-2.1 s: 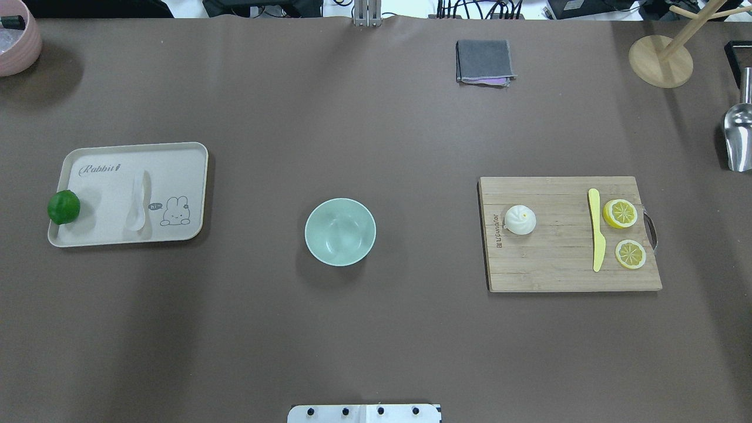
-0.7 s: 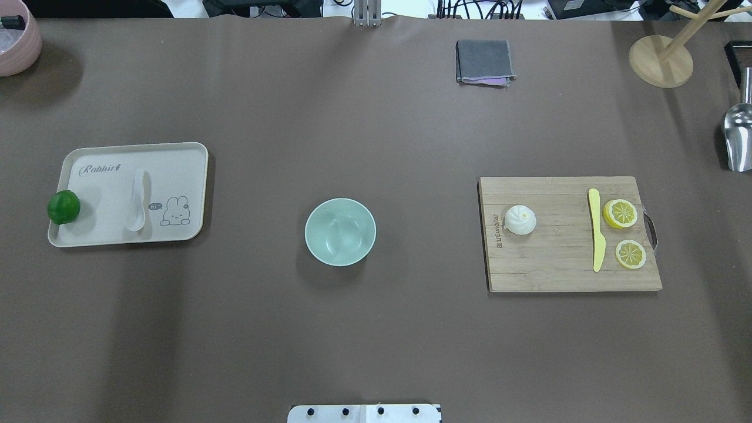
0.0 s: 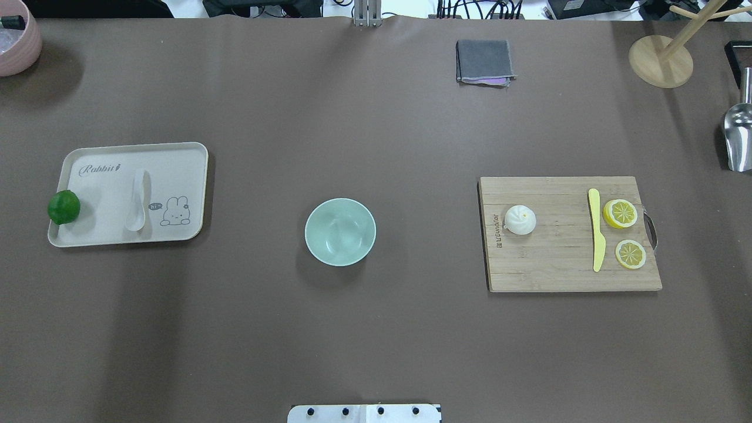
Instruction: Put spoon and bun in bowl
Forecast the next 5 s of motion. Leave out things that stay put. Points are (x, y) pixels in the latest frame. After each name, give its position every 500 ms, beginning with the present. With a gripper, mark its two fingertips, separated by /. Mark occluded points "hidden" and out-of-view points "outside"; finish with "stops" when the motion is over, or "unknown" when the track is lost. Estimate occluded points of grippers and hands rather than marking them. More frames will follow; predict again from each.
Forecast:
white ceramic spoon: (137, 203) (137, 203) (137, 203) (137, 203) (137, 203) (137, 203) (137, 203) (137, 203) (136, 204) (153, 193) (204, 177)
robot's left gripper: outside outside outside outside (11, 137)/(55, 140) (92, 161)/(127, 164) (119, 183)/(146, 185) (127, 192)/(153, 194) (130, 193)/(147, 195) (143, 188)/(151, 189) (213, 157)/(221, 157)
robot's right gripper: outside outside outside outside (657, 153)/(701, 152) (571, 163)/(615, 164) (553, 169)/(598, 170) (549, 173)/(593, 174) (548, 174)/(592, 175) (546, 173)/(591, 174) (532, 186)/(576, 186)

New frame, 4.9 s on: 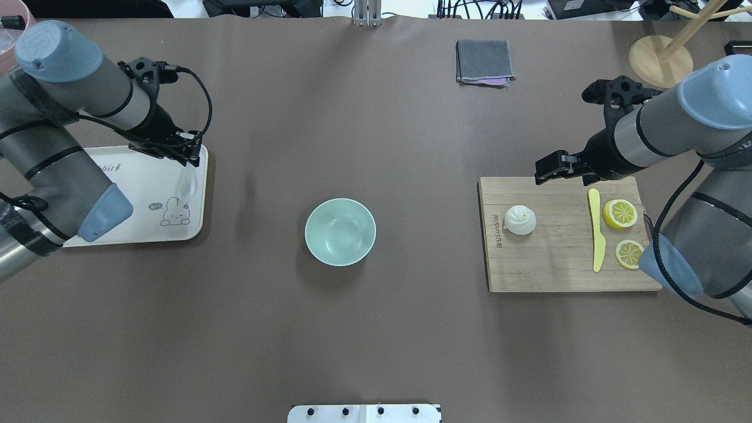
white ceramic spoon: (188, 174) (244, 184) (300, 194) (328, 209) (344, 226) stops
white steamed bun: (519, 220) (519, 220) (519, 220) (519, 220) (519, 220) (516, 219) (475, 204) (390, 218) (350, 230) (342, 241) (337, 249)
robot's left gripper: (187, 164)/(194, 164) (276, 164)/(284, 164) (319, 185)/(327, 184) (335, 196)/(343, 196) (326, 195)/(353, 194) (317, 190)/(361, 187) (291, 170)/(336, 168) (193, 139)/(235, 145) (158, 124)/(199, 134) (149, 127)/(190, 136) (101, 129)/(141, 142)
robot's right gripper: (539, 179)/(583, 180) (521, 204)/(563, 202) (514, 218)/(556, 215) (508, 218)/(548, 215) (505, 214)/(541, 211) (514, 216)/(527, 216) (471, 198)/(481, 198) (382, 206)/(388, 207) (337, 216)/(348, 218) (367, 192)/(410, 201) (522, 162)/(566, 162)

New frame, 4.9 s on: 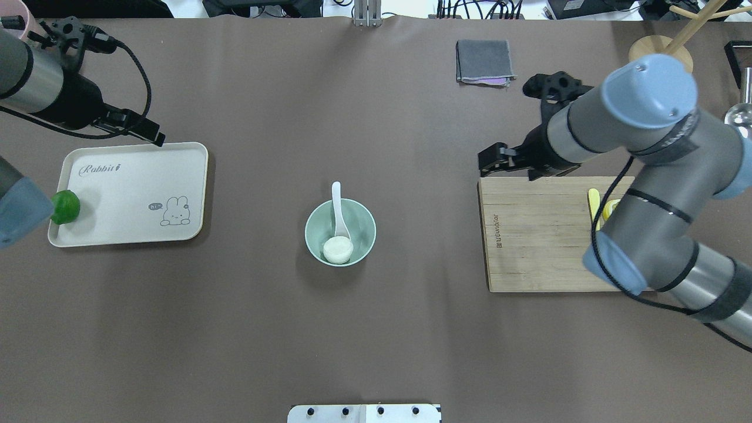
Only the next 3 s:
robot's left gripper: (122, 129)/(163, 140) (35, 130)/(76, 146) outside outside outside outside outside
robot's right gripper: (478, 173)/(522, 176) (627, 135)/(671, 130) (740, 119)/outside outside outside outside outside

